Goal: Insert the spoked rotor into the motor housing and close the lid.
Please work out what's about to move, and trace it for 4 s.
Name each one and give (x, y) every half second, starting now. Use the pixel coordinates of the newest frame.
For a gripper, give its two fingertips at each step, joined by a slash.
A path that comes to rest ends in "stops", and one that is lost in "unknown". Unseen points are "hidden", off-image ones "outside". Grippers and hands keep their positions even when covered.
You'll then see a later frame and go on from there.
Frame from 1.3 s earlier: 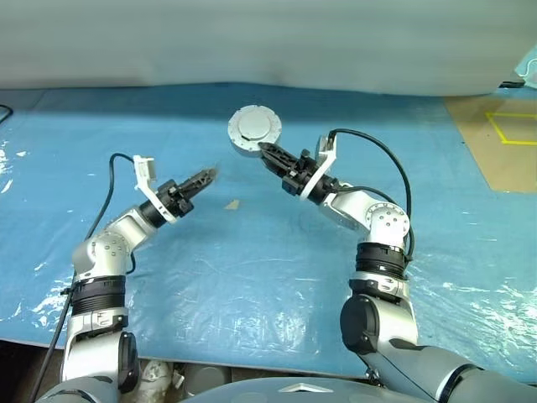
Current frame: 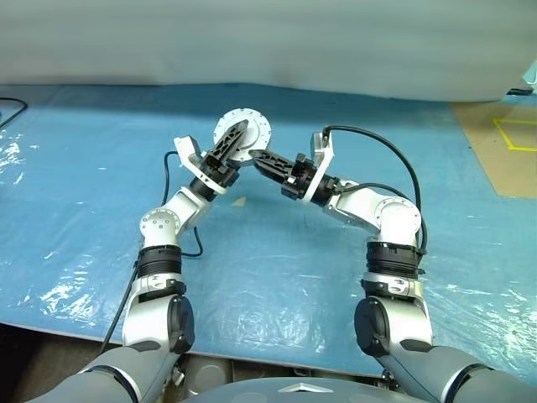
round silver motor housing: (243, 137) (245, 140) (229, 139) (202, 137) (183, 151) (183, 162) (182, 173) (190, 169) (180, 172)
left gripper: (248, 120)/(242, 139) (254, 124)/(249, 138) (238, 122)/(235, 136) (209, 121)/(207, 134) (184, 136)/(183, 147) (169, 149)/(167, 159) (154, 161)/(151, 170) (193, 145)/(170, 148) (253, 190)/(229, 178)
right gripper: (249, 151)/(252, 160) (252, 155)/(255, 163) (258, 155)/(261, 163) (268, 157)/(271, 163) (280, 168)/(283, 173) (276, 170)/(280, 175) (273, 172)/(277, 177) (305, 170)/(321, 171) (329, 187)/(341, 190)

